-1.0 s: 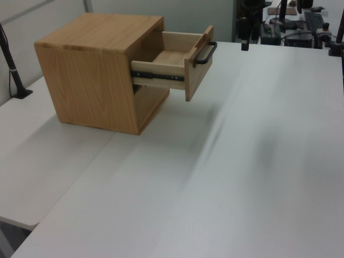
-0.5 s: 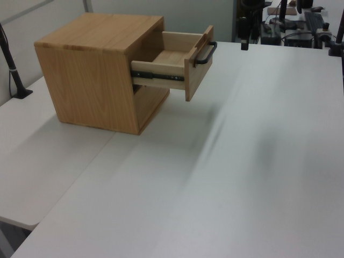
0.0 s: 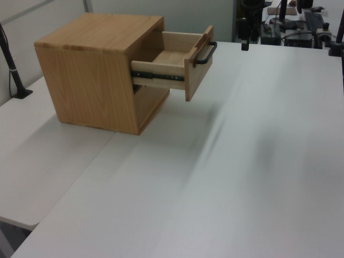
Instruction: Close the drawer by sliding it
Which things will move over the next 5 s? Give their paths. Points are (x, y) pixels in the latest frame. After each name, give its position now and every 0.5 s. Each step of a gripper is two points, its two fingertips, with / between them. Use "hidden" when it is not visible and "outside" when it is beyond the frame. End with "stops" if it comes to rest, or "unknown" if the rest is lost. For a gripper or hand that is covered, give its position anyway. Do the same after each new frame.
wooden drawer with black handle: (173, 61) (173, 61) (173, 61) (172, 61) (158, 59) (136, 57) (124, 56) stops
gripper: (253, 41)/(245, 50) (247, 47)/(246, 49) (238, 55)/(238, 56) (222, 66)/(222, 67) (199, 65)/(198, 65) (172, 58)/(172, 59) (155, 56)/(154, 57) (154, 56)/(154, 56) (172, 63)/(172, 64) (212, 61)/(212, 61) (246, 49)/(246, 50)

